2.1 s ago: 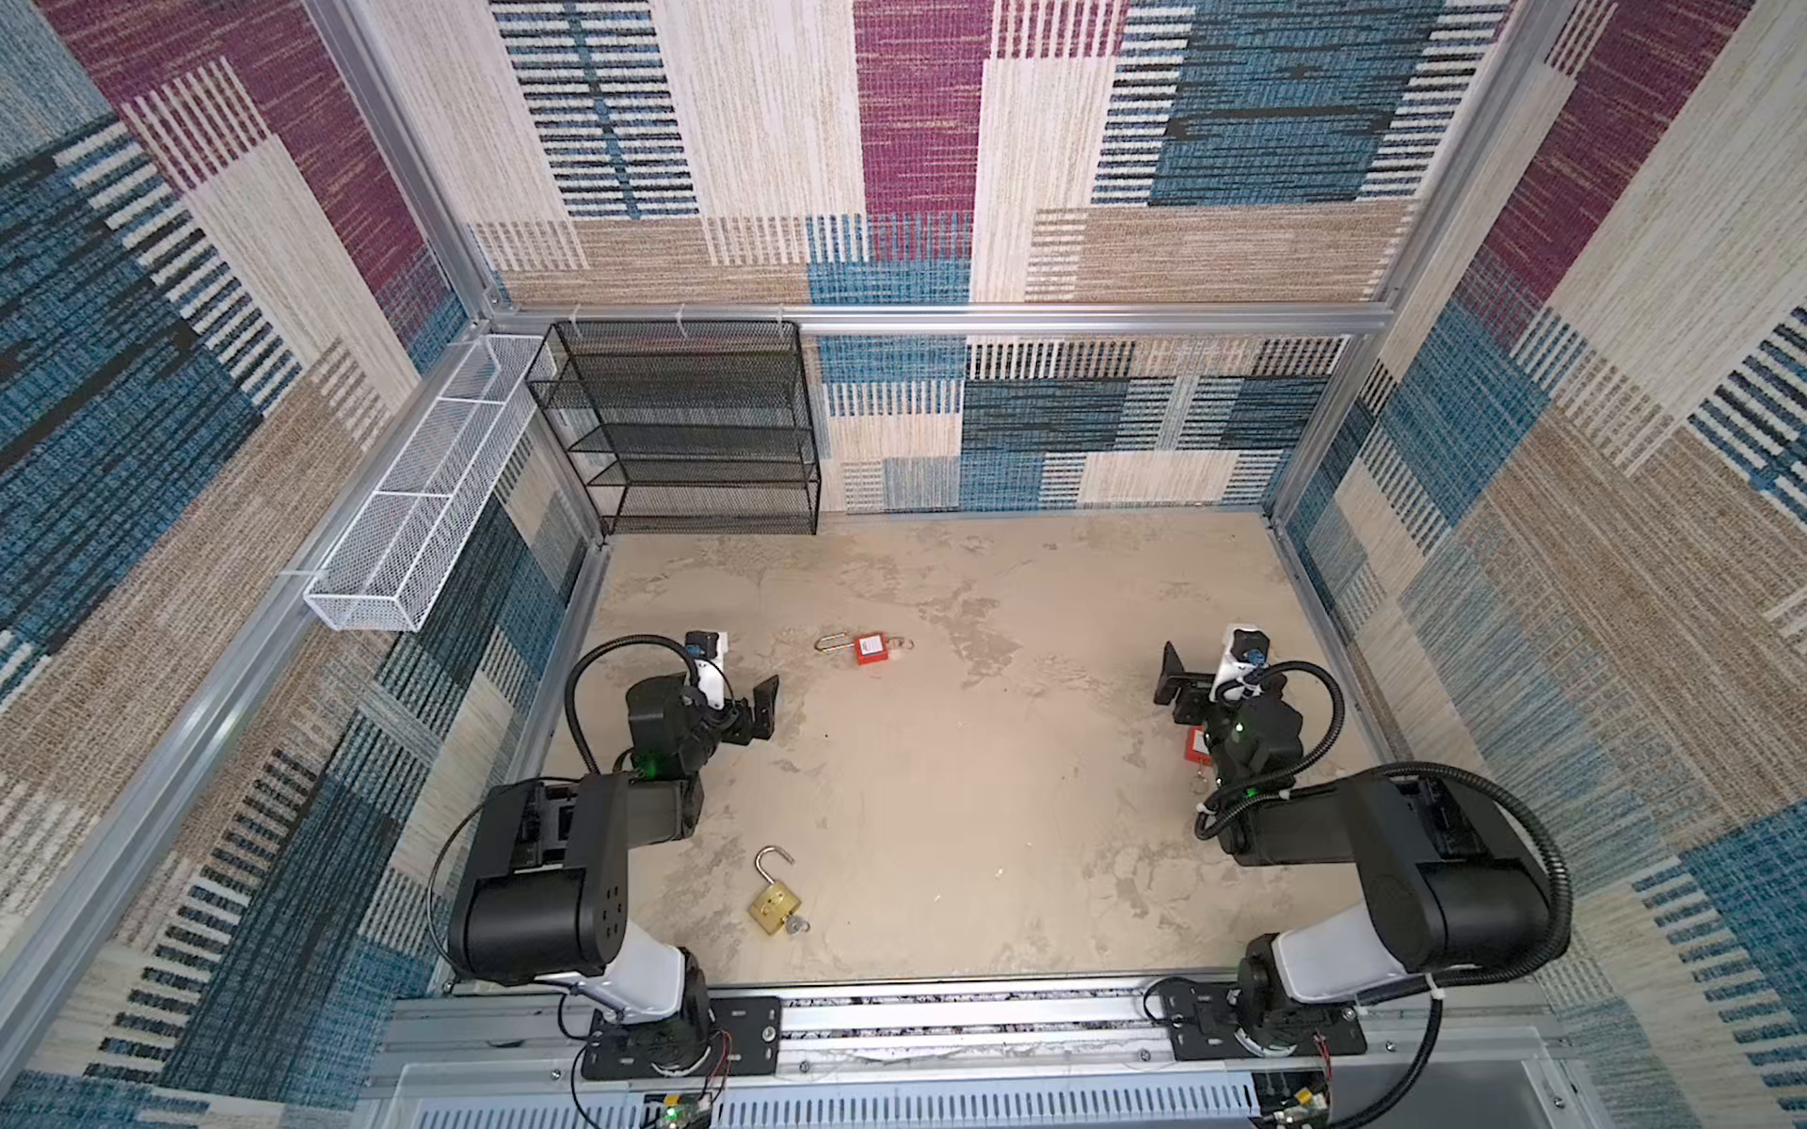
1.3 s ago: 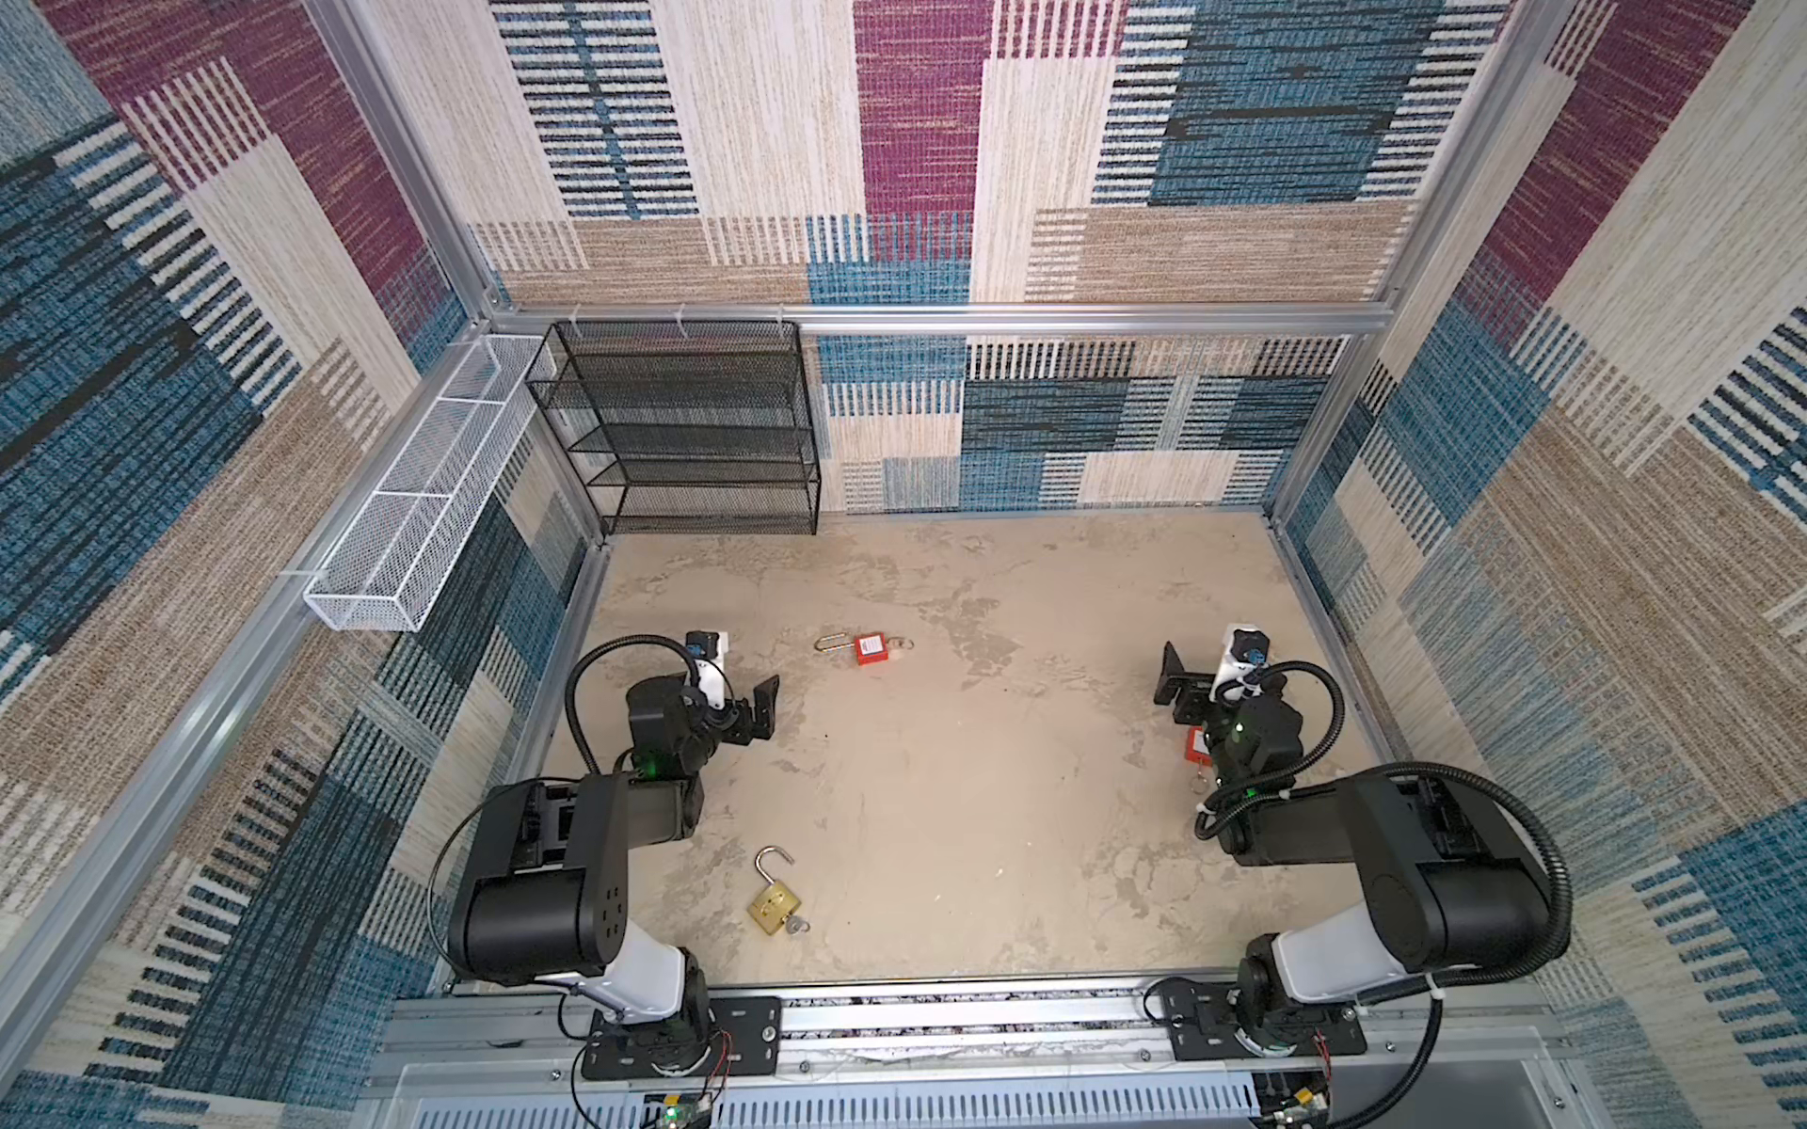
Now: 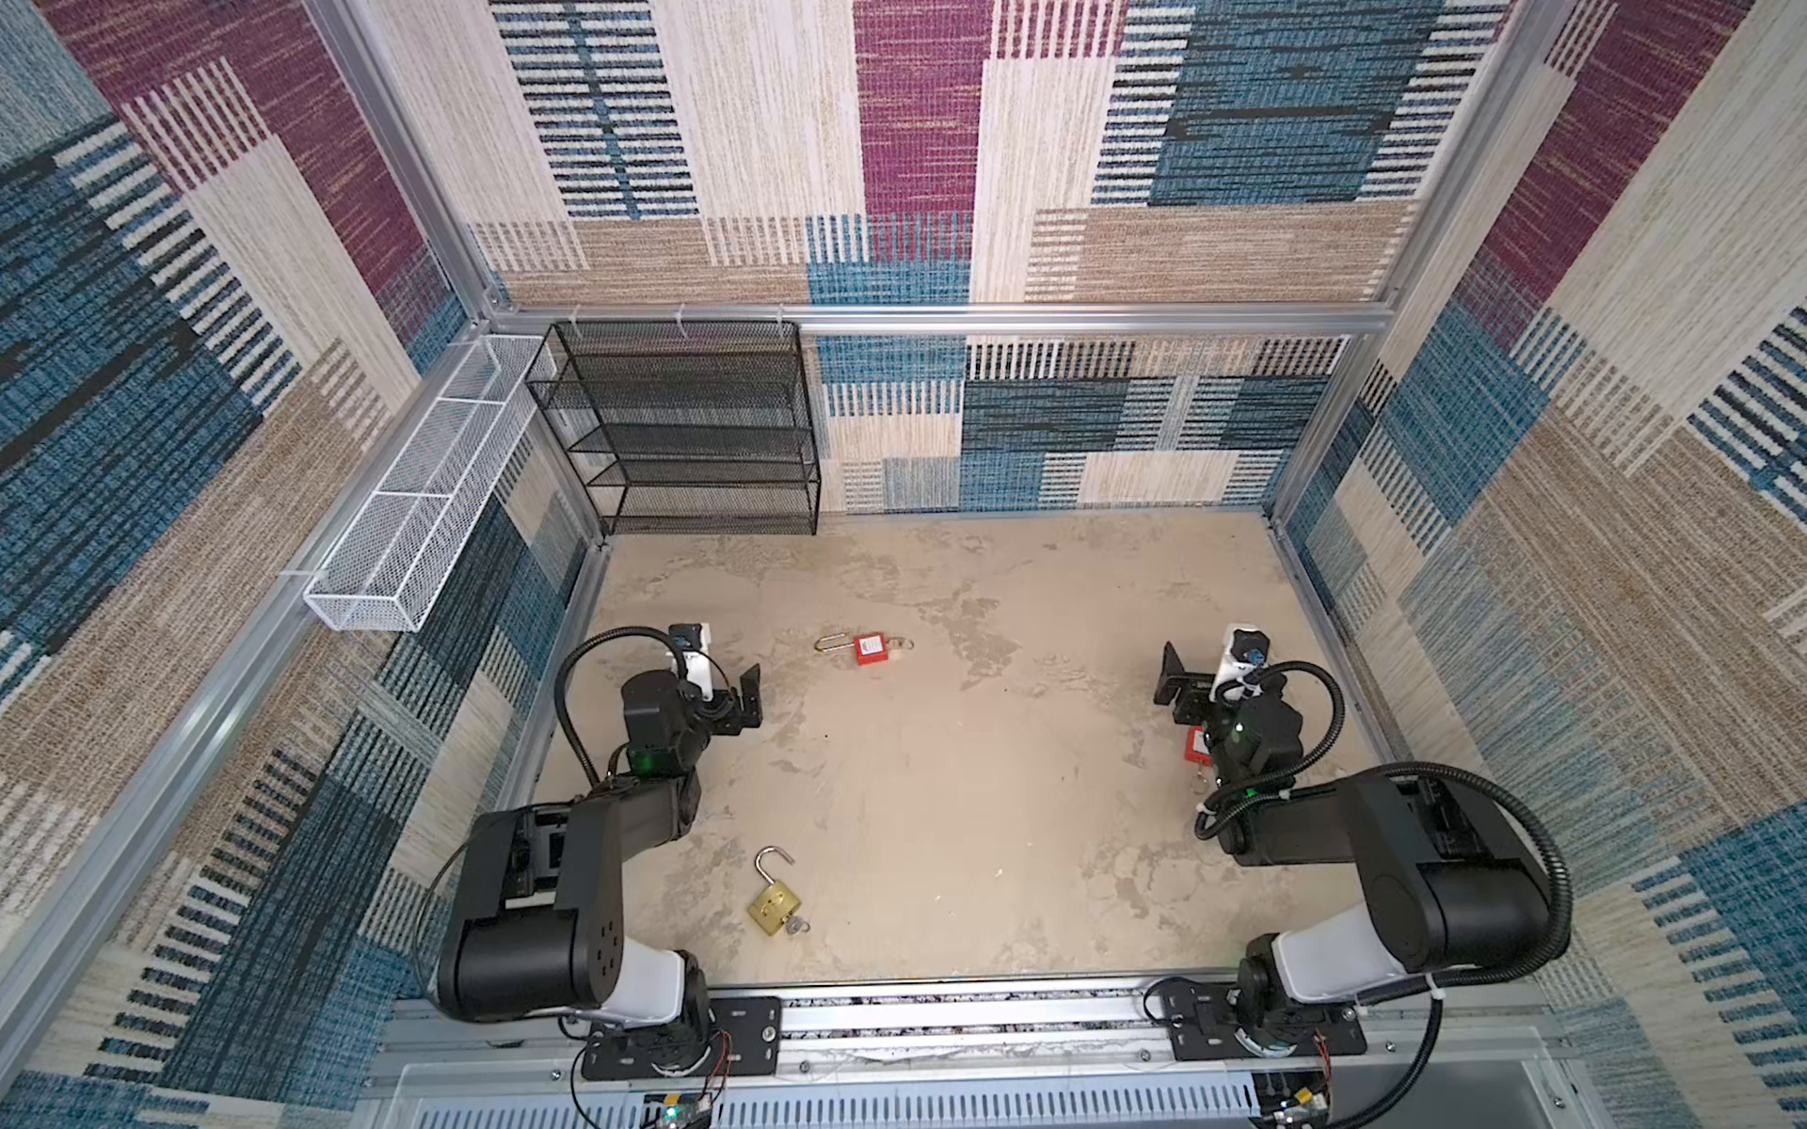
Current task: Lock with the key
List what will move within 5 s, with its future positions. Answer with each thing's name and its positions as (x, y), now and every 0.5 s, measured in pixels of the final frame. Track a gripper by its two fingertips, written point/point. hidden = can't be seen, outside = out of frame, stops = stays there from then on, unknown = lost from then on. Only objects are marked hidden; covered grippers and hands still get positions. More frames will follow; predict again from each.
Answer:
brass padlock: (774, 898) (774, 898) (774, 898) (774, 898) (774, 898) (774, 898) (774, 898) (784, 898) (811, 877) (830, 856) (830, 851)
small silver key: (796, 926) (796, 926) (796, 926) (796, 926) (796, 926) (796, 926) (796, 926) (804, 920) (824, 903) (835, 889) (833, 889)
robot's left gripper: (690, 668)/(756, 670) (615, 667)/(696, 652) (593, 730)/(679, 710) (638, 764)/(720, 745) (706, 866)/(776, 843) (748, 905)/(803, 876) (748, 926)/(801, 894) (762, 916)/(795, 895) (799, 891)/(832, 869) (797, 835)/(844, 804) (746, 804)/(787, 769)
robot's right gripper: (1171, 646)/(1244, 652) (1156, 604)/(1229, 601) (1075, 647)/(1141, 630) (1042, 670)/(1101, 662) (993, 686)/(1043, 671) (984, 705)/(1030, 686) (986, 704)/(1033, 683) (989, 708)/(1036, 686) (988, 714)/(1033, 694) (983, 758)/(1027, 736) (888, 846)/(936, 823)

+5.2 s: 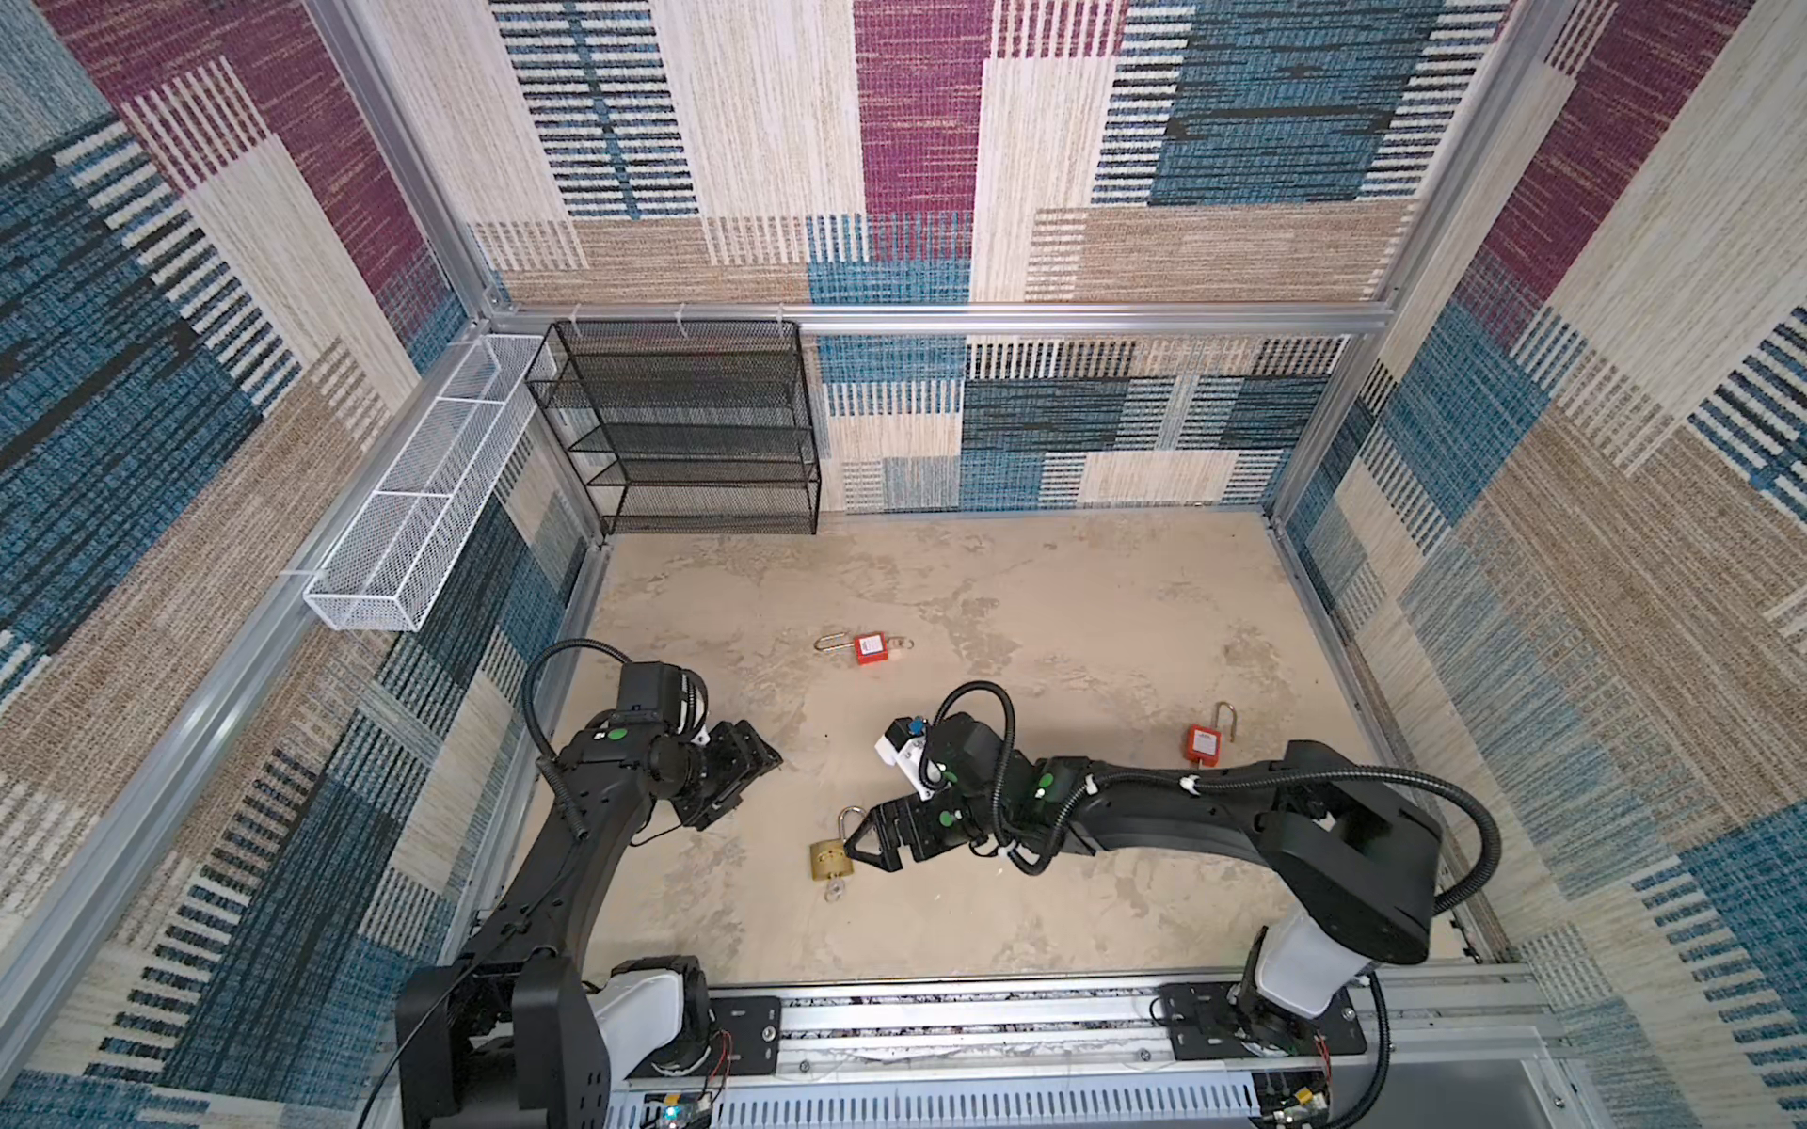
brass padlock: (830, 850) (827, 855) (823, 857) hidden hidden hidden hidden hidden hidden hidden (789, 744)
robot's left gripper: (742, 797)/(780, 761) (729, 790)/(763, 751) (732, 795)/(764, 757) (736, 800)/(768, 761) (736, 803)/(761, 759) (727, 801)/(750, 756) (725, 798)/(747, 753) (727, 798)/(748, 753) (730, 786)/(749, 744) (748, 751)/(762, 720) (769, 744)/(780, 719)
robot's right gripper: (849, 851)/(899, 833) (808, 842)/(861, 826) (815, 852)/(867, 816) (811, 874)/(851, 838) (818, 882)/(854, 848) (813, 883)/(847, 848) (812, 877)/(842, 844) (818, 875)/(844, 846) (841, 826)/(869, 801) (811, 765)/(839, 740) (786, 763)/(811, 735)

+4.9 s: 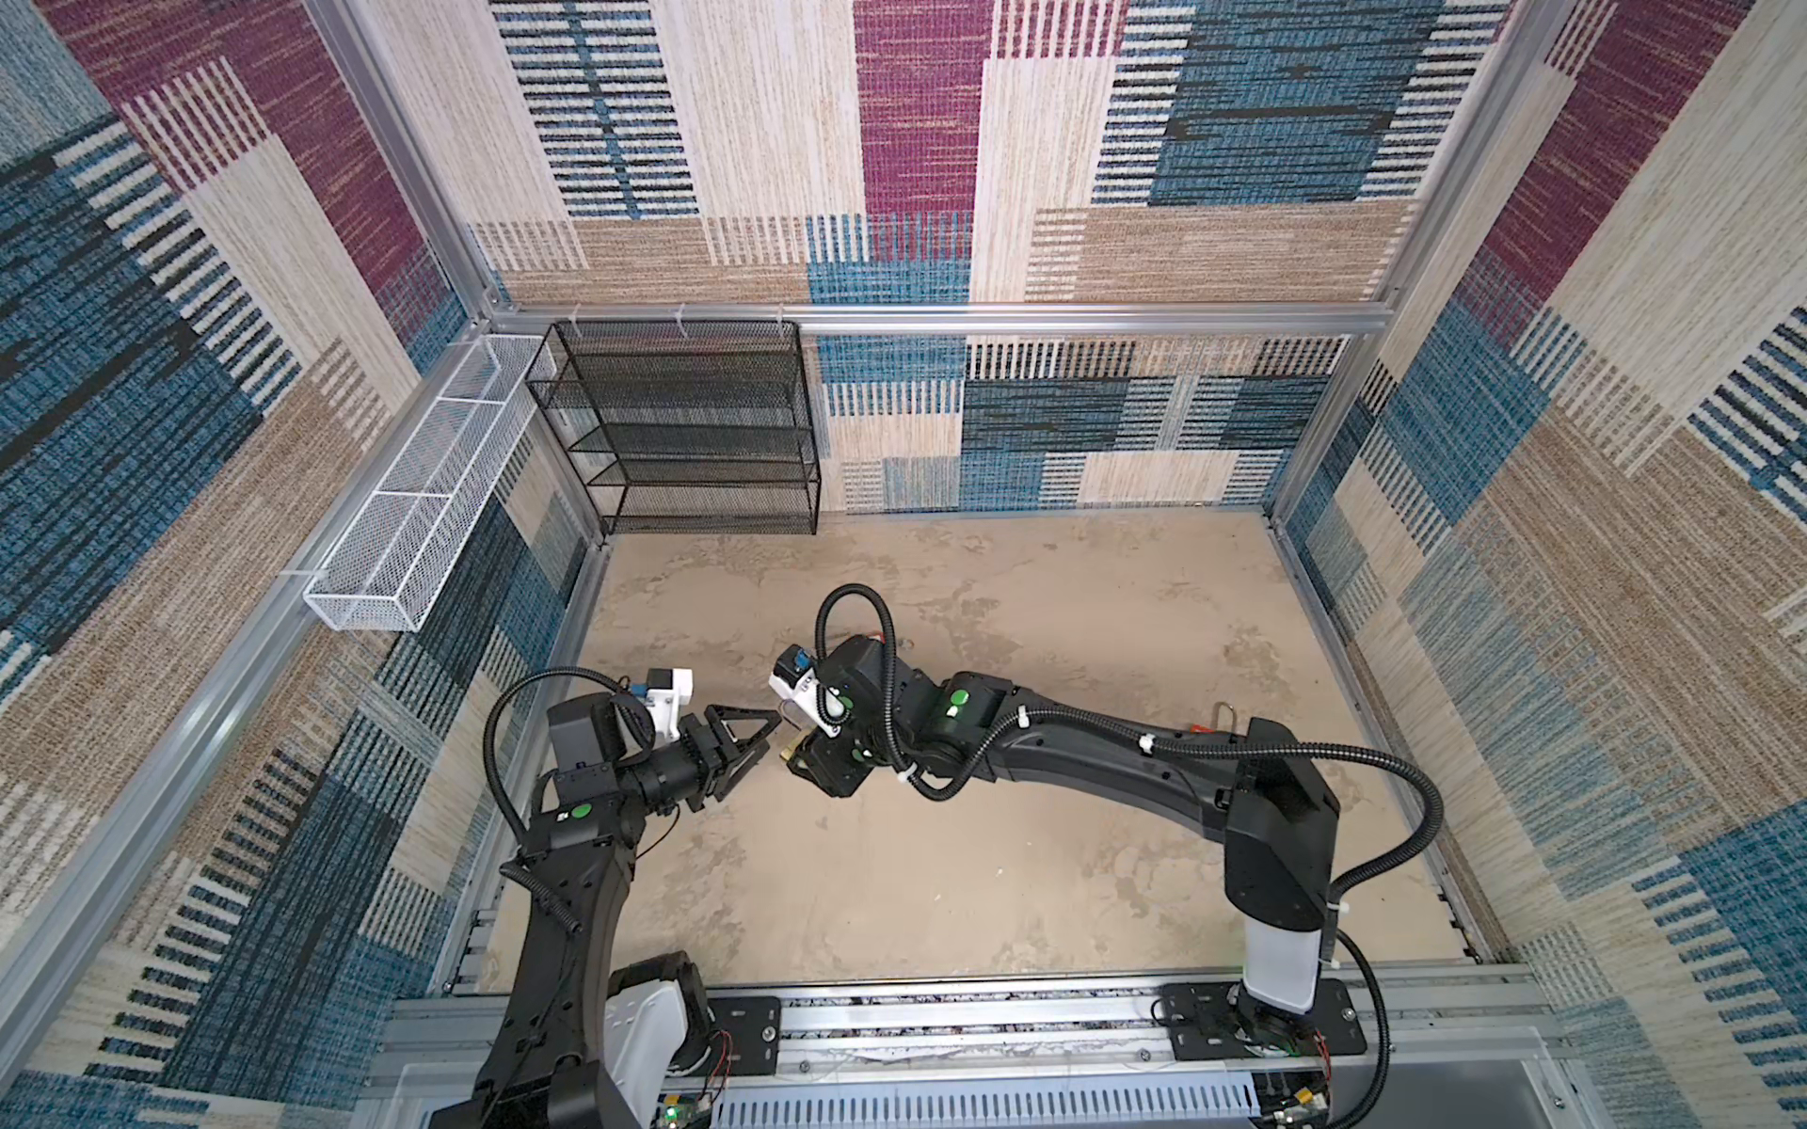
brass padlock: (791, 745) (784, 742) (777, 739) (771, 730) (765, 712) (763, 641) (780, 616) (796, 596) stops
small silver key: hidden hidden hidden hidden (793, 737) (797, 661) (814, 638) (830, 621) stops
robot's left gripper: (766, 743)/(778, 718) (773, 739)/(781, 723) (777, 733)/(780, 727) (776, 732)/(778, 728) (766, 711)/(768, 706) (758, 640)/(760, 637) (780, 601)/(780, 601) (794, 592)/(795, 592) stops
robot's right gripper: (792, 766)/(817, 738) (772, 761)/(796, 732) (765, 757)/(786, 727) (763, 761)/(789, 725) (788, 747)/(832, 693) (874, 640)/(913, 621) (845, 618)/(860, 615) (819, 619)/(826, 617) (812, 619)/(816, 618) (805, 607)/(809, 605) (805, 608)/(806, 607)

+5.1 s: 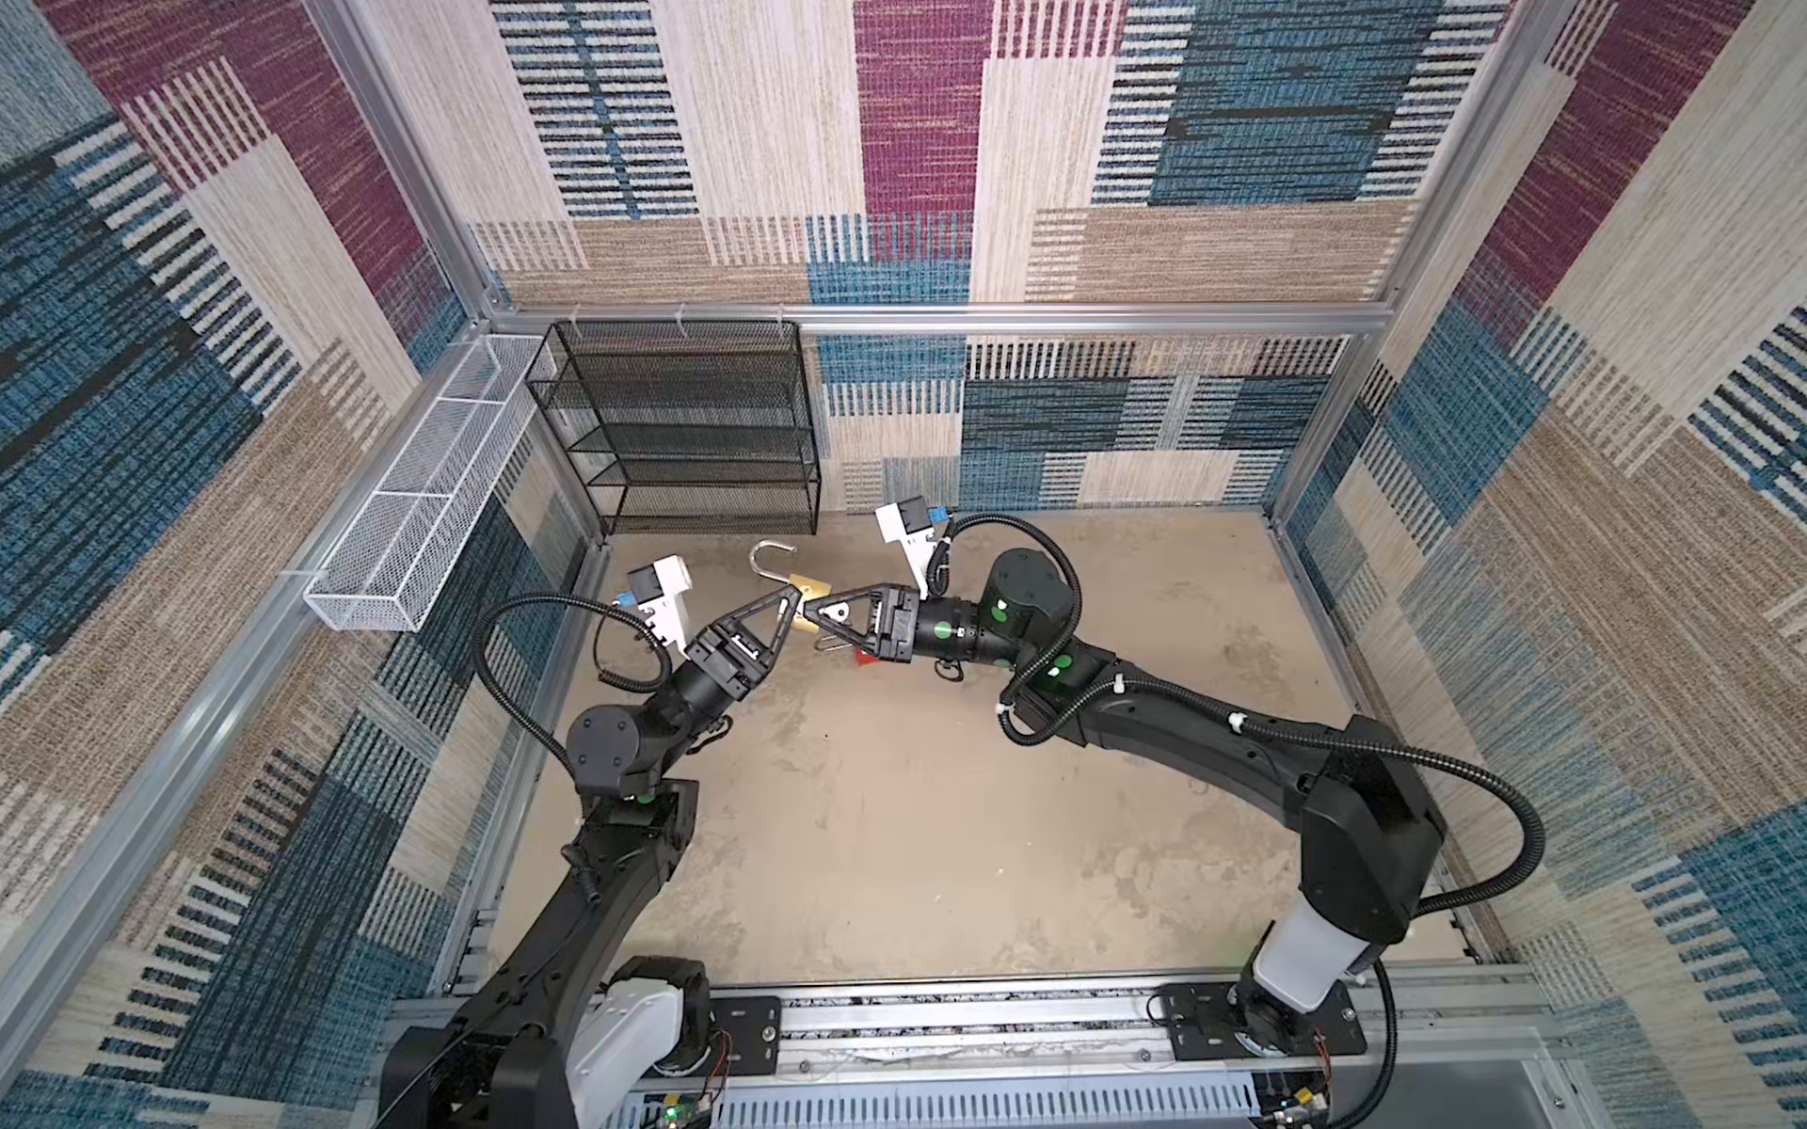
brass padlock: (799, 593) (827, 594) (850, 604) (853, 632) stops
robot's left gripper: (798, 592)/(797, 592) (796, 601)/(797, 600) (770, 623)/(781, 613) (786, 625)/(799, 610) (793, 614)/(805, 600) (797, 615)/(808, 601) (801, 624)/(811, 613) (803, 630)/(811, 622) stops
robot's right gripper: (805, 609)/(807, 608) (831, 613)/(833, 612) (860, 626)/(865, 621) (864, 651)/(869, 643) (855, 660)/(860, 652) (854, 674)/(857, 664) (855, 657)/(858, 648) stops

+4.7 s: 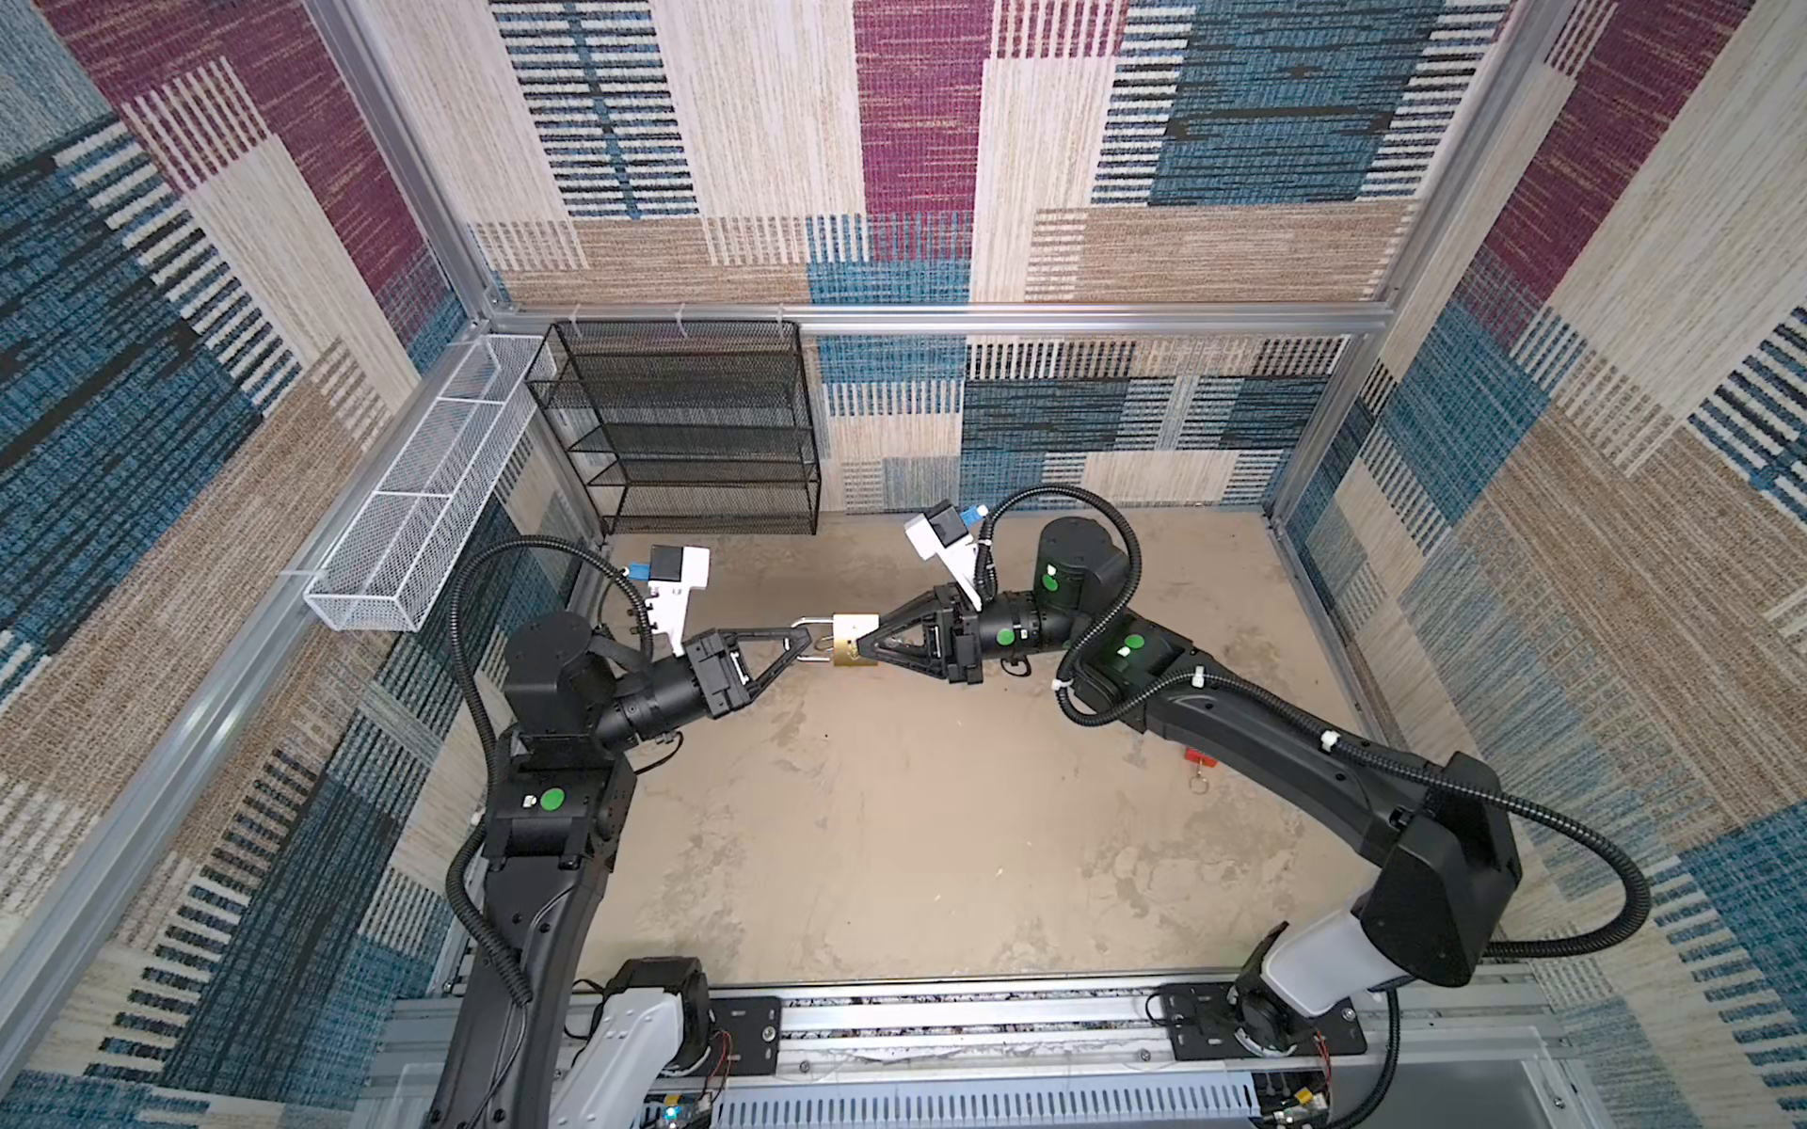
brass padlock: (841, 641) (844, 634) (841, 626) (839, 621) (841, 614) (843, 609) (848, 613) (853, 618) (864, 618) (875, 618) (884, 615)
robot's left gripper: (805, 634)/(806, 634) (808, 629)/(809, 629) (809, 621)/(810, 622) (808, 617)/(809, 617) (821, 611)/(822, 611) (827, 600)/(827, 600) (835, 615)/(835, 616) (840, 611)/(840, 612) (854, 619)/(855, 620) stops
robot's right gripper: (859, 646)/(859, 640) (862, 643)/(861, 638) (859, 635)/(859, 630) (854, 629)/(854, 625) (852, 623)/(852, 618) (849, 619)/(849, 614) (863, 629)/(862, 624) (858, 633)/(857, 628) (867, 637)/(866, 632) (879, 638)/(878, 634) (891, 629)/(890, 625)

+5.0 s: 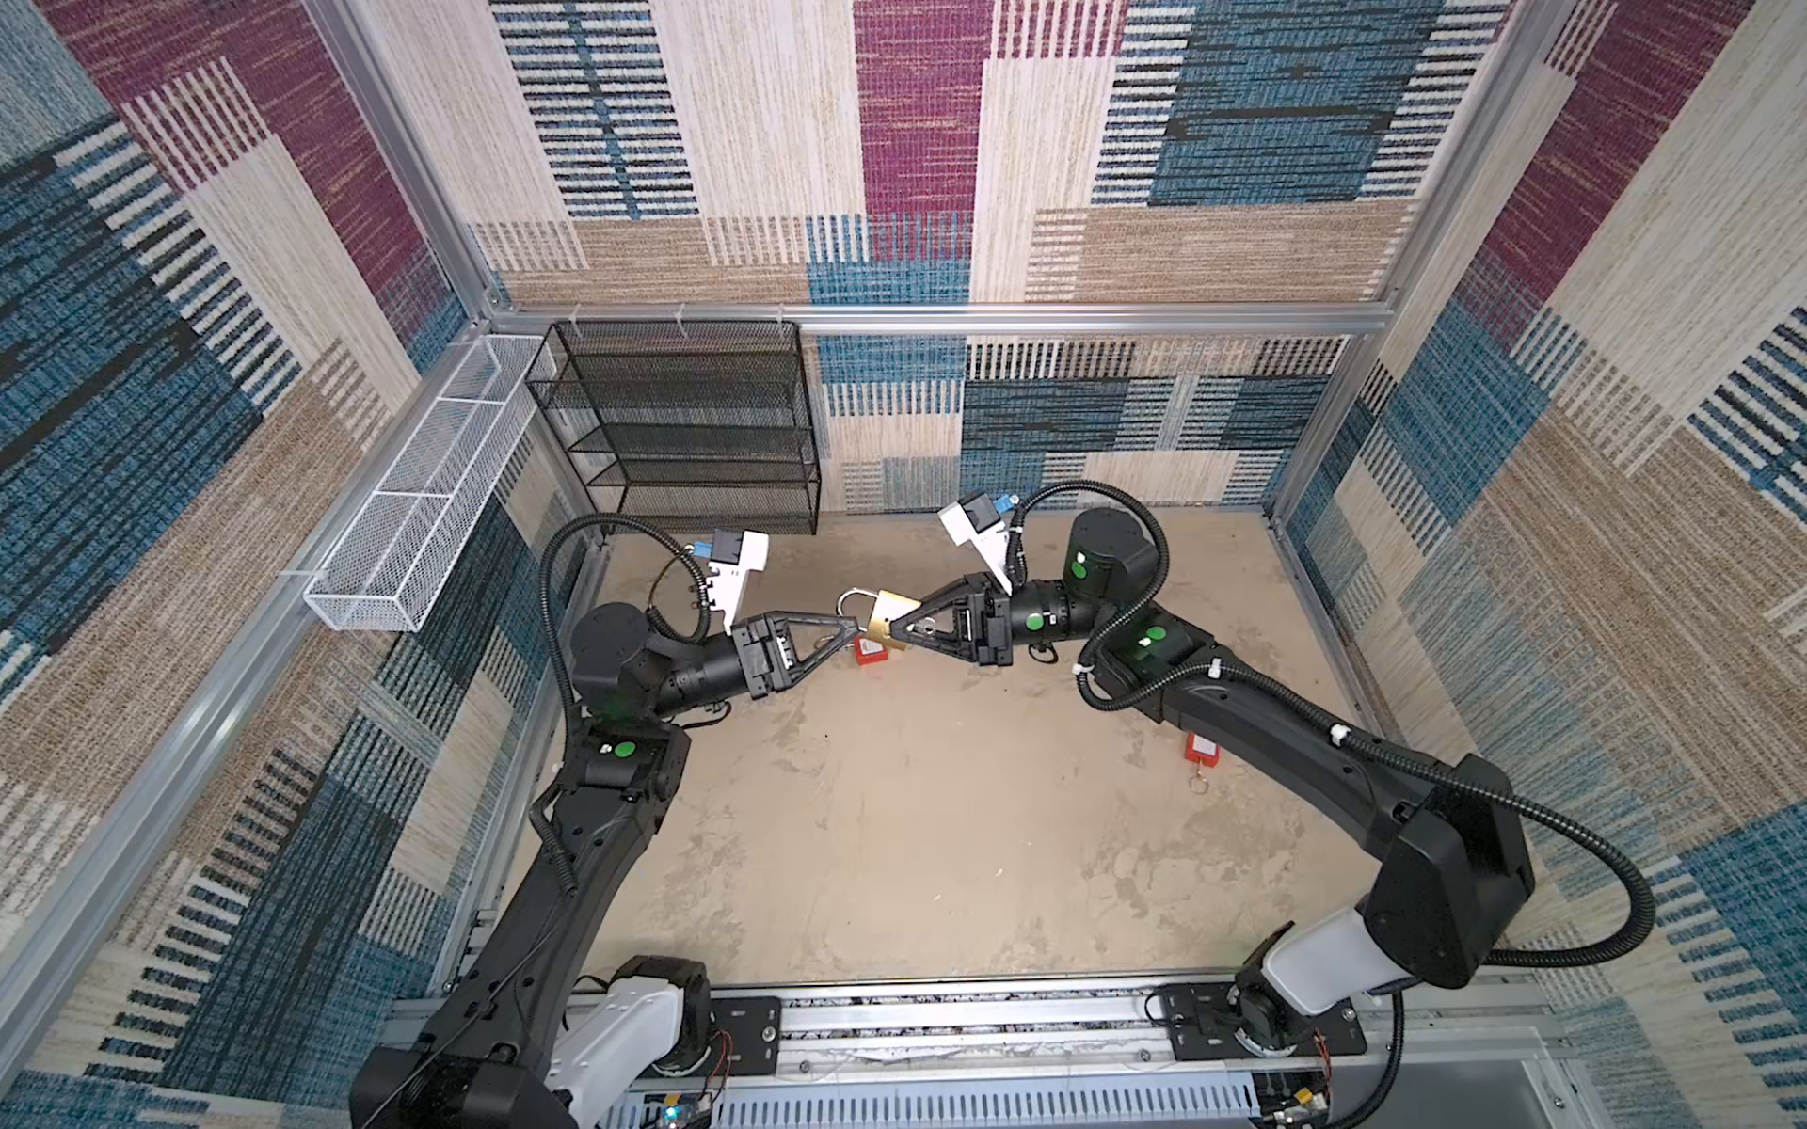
brass padlock: (884, 615) (883, 628) (880, 633) (878, 635) (876, 637) (864, 624) (866, 632) (888, 712) (903, 768) stops
small silver key: hidden hidden hidden hidden (912, 646) (916, 649) (974, 631) (1016, 627) (1030, 621) (1035, 614) (1045, 610)
robot's left gripper: (852, 623)/(855, 624) (852, 617)/(853, 618) (849, 625)/(849, 625) (847, 624)/(847, 624) (845, 624)/(846, 624) (833, 619)/(833, 619) (835, 607)/(836, 607) (871, 709)/(873, 709) (900, 753)/(902, 754) stops
robot's right gripper: (891, 629)/(890, 625) (892, 641)/(890, 636) (893, 649)/(891, 640) (913, 647)/(911, 640) (913, 644)/(913, 643) (922, 646)/(922, 645) (984, 632)/(984, 631) (1018, 631)/(1019, 630) (1035, 618)/(1036, 618) stops

